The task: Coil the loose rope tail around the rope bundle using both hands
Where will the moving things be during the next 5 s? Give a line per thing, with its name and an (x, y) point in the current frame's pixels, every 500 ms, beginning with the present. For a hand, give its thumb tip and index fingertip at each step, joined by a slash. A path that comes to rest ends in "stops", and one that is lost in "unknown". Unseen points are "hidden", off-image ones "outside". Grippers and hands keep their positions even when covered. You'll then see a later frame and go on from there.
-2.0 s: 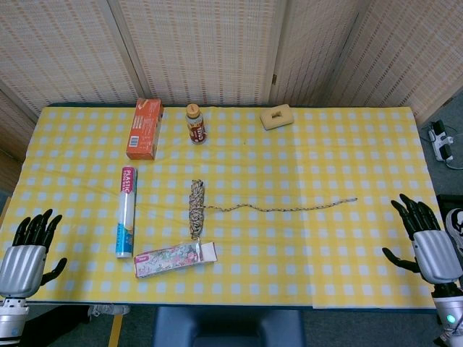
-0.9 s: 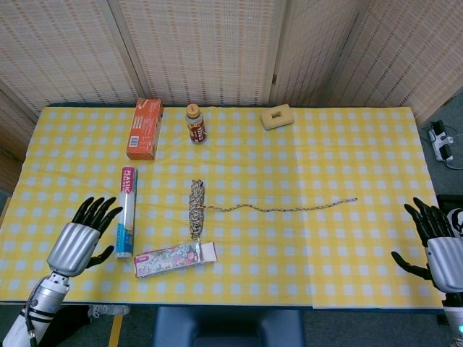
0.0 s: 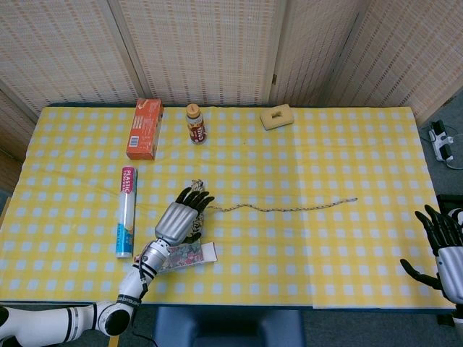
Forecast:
speckled rope bundle: (197, 209) (197, 209) (194, 206) (190, 202) (189, 200) (191, 199) (196, 201) (204, 208) (203, 210) stops
left robot hand: (200, 234)/(214, 198) (207, 232)/(218, 196) (202, 221)/(208, 185) (189, 216)/(192, 189) (186, 212)/(189, 190) (188, 207)/(192, 190) (192, 207)/(198, 193) (198, 215)/(206, 201) (196, 217)/(204, 203) stops
right robot hand: (401, 260)/(415, 212) (402, 260)/(416, 212) (405, 261)/(421, 213) (405, 262)/(422, 214) (406, 262)/(422, 214) (405, 261)/(421, 213) (394, 257)/(404, 209) (357, 239)/(355, 208) (332, 223)/(329, 204) (318, 213)/(315, 202) (317, 212)/(315, 204)

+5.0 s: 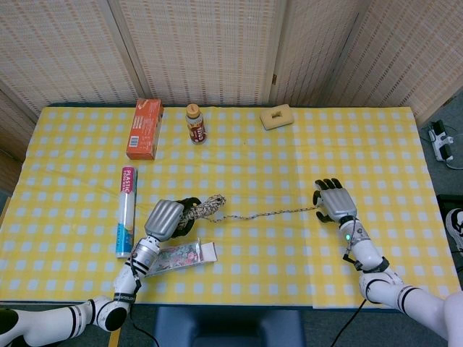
speckled rope bundle: (200, 211) (198, 210) (200, 210) (213, 221) (231, 235) (238, 234) (228, 213) (216, 201) (211, 191) (208, 184) (220, 197)
left robot hand: (193, 218)/(200, 204) (191, 217)/(198, 203) (194, 217)/(201, 203) (207, 227)/(215, 213) (225, 240)/(234, 226) (234, 241)/(242, 226) (225, 220)/(228, 205) (215, 208)/(215, 193) (209, 197)/(207, 181) (204, 190)/(202, 175) (215, 203)/(215, 186)
right robot hand: (317, 212)/(315, 204) (318, 210)/(316, 206) (318, 208)/(317, 205) (302, 200)/(302, 196) (261, 192)/(261, 188) (234, 193)/(233, 189) (251, 200)/(250, 195) (255, 223)/(253, 219) (265, 232)/(264, 228) (280, 231)/(279, 227) (279, 220)/(279, 216)

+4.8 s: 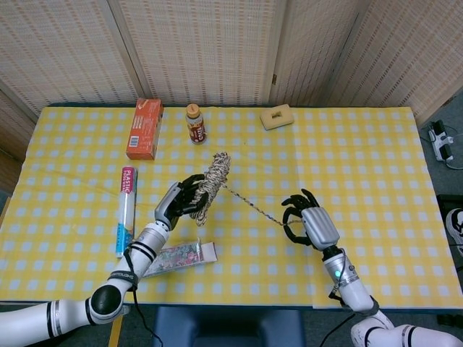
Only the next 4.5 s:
speckled rope bundle: (211, 187) (234, 213) (238, 228) (236, 241) (231, 236) (228, 228) (224, 211) (216, 194) (207, 193) (204, 196)
left robot hand: (207, 193)/(205, 176) (226, 219)/(231, 200) (230, 235)/(237, 216) (229, 246)/(239, 228) (227, 240)/(236, 223) (226, 232)/(232, 215) (223, 215)/(224, 198) (212, 200)/(212, 182) (203, 199)/(204, 180) (200, 202)/(202, 183)
right robot hand: (285, 226)/(285, 222) (271, 211)/(271, 207) (266, 213)/(259, 198) (251, 204)/(250, 200) (246, 208)/(245, 205) (241, 215)/(240, 212) (242, 223)/(240, 219) (260, 225)/(255, 205) (312, 231)/(303, 196) (366, 246)/(363, 210)

